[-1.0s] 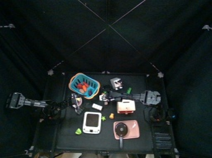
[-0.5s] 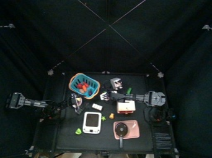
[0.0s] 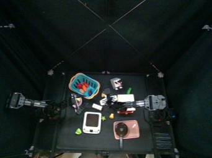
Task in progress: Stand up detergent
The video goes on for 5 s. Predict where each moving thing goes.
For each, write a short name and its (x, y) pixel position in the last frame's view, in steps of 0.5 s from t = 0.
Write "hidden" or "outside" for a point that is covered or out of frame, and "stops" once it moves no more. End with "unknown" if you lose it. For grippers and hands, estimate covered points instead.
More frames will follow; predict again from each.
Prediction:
robot's right gripper: (105, 97) (107, 98) (108, 99) (110, 99) (107, 98) (107, 99) (107, 100) (107, 100) (107, 100) stops

